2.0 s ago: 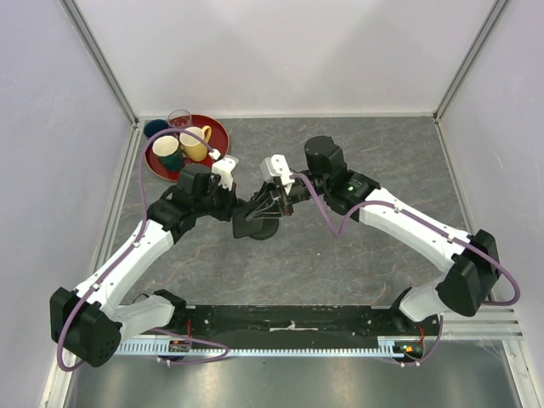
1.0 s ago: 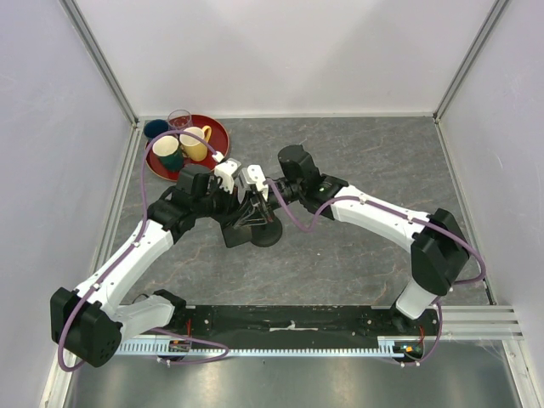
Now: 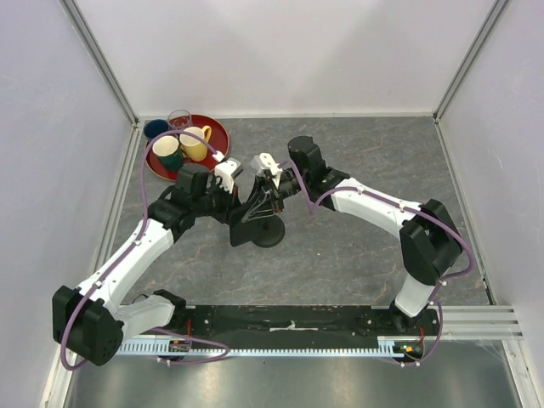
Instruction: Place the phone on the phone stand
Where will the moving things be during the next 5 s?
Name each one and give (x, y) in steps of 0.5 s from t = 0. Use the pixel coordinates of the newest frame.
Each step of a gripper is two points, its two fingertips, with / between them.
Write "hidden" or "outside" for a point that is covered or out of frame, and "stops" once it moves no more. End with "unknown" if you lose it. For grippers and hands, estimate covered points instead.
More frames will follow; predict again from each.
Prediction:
black phone: (241, 226) (241, 224) (243, 223) (244, 223) (243, 220) (242, 216) (231, 203) (218, 195) (209, 196) (207, 193) (240, 160)
black round-base phone stand: (266, 229) (266, 228) (266, 228) (266, 227) (265, 226) (259, 221) (239, 211) (225, 212) (217, 218) (216, 215) (250, 180)
robot's left gripper: (246, 211)/(246, 211) (247, 211)/(247, 211) (248, 211)/(248, 211) (248, 210)/(248, 210) (248, 210)/(248, 210) (243, 206)/(243, 206) (222, 196)/(222, 196) (207, 194)/(207, 194) (197, 203)/(197, 203) (174, 216)/(185, 212) (162, 225)/(180, 217)
robot's right gripper: (242, 216)/(240, 213) (241, 215)/(240, 212) (243, 216)/(241, 213) (242, 215)/(240, 213) (244, 213)/(242, 210) (246, 208)/(245, 205) (240, 190)/(241, 188) (229, 184)/(230, 182) (218, 192)/(220, 190) (213, 184)/(215, 182) (237, 159)/(239, 157)

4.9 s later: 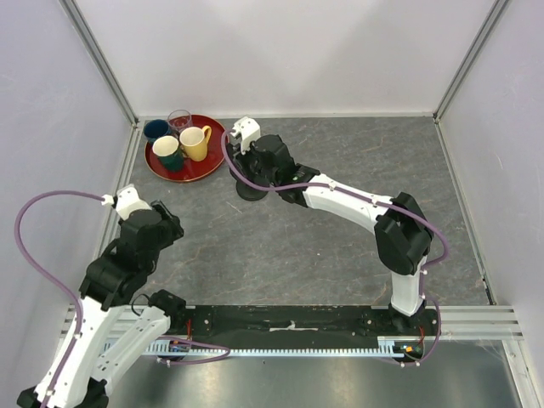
black phone: (240, 160) (241, 160) (242, 162) (242, 162) (242, 162) (242, 163) (234, 170) (202, 188) (169, 201) (143, 205) (126, 216)
black round-base phone stand: (250, 180) (251, 181) (252, 183) (252, 183) (252, 183) (251, 183) (241, 187) (208, 208) (179, 222) (152, 224) (134, 235)
robot's left gripper: (159, 226)/(176, 217) (197, 203)/(215, 200) (213, 173)/(240, 177) (226, 151)/(252, 161) (234, 148)/(257, 160) (238, 146)/(258, 156) (225, 158)/(249, 163) (183, 184)/(207, 174) (140, 192)/(158, 172) (113, 199)/(125, 176) (97, 212)/(108, 190)
robot's right gripper: (237, 158)/(240, 156) (246, 164)/(255, 156) (260, 166)/(275, 146) (284, 154)/(302, 137) (286, 153)/(303, 136) (287, 151)/(304, 135) (290, 149)/(307, 133) stops

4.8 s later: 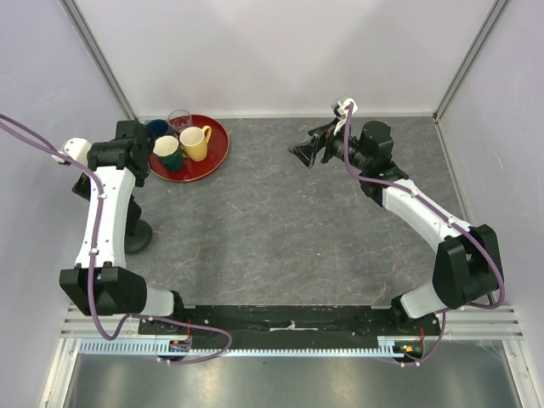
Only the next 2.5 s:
black phone: (127, 213) (124, 220) stops
robot's left gripper: (99, 207)/(109, 184) (94, 216)/(106, 193) (94, 214)/(110, 193) (94, 212)/(111, 192) (83, 211)/(102, 184) (95, 181)/(116, 153)

